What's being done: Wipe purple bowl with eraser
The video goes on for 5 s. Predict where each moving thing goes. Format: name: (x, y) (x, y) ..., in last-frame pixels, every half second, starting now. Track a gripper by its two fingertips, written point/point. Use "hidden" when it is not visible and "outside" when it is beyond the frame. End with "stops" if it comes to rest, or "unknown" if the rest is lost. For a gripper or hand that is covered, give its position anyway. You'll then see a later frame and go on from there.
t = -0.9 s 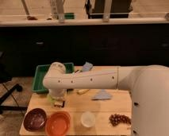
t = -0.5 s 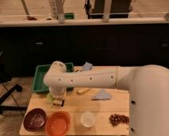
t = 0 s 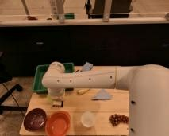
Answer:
beige eraser: (57, 103) (47, 106) (43, 111) (39, 115) (36, 118) (36, 119) (36, 121) (37, 123) (35, 121) (30, 122) (31, 123)
robot's right gripper: (57, 99)/(56, 99) (47, 102)/(45, 102) (40, 107)/(39, 107) (37, 112)/(35, 112) (34, 115)/(33, 115) (34, 116)/(32, 116) (34, 118)/(32, 118) (35, 119)/(33, 120) (33, 118)/(32, 118) (29, 118)/(28, 119) (24, 125)/(22, 125)

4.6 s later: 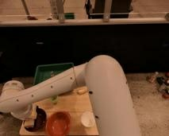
beige eraser: (29, 123) (31, 123) (33, 122) (35, 122) (31, 122) (31, 125) (32, 124) (34, 122) (31, 123) (28, 125) (32, 125)
robot's right gripper: (27, 119)/(26, 120) (23, 126)/(21, 126) (29, 125)/(28, 126) (34, 119)/(32, 119) (29, 119)/(27, 119) (28, 122)/(26, 123) (33, 120)/(31, 121) (34, 118)/(32, 118) (28, 119)/(27, 119) (25, 123)/(24, 123) (30, 123)/(29, 124)

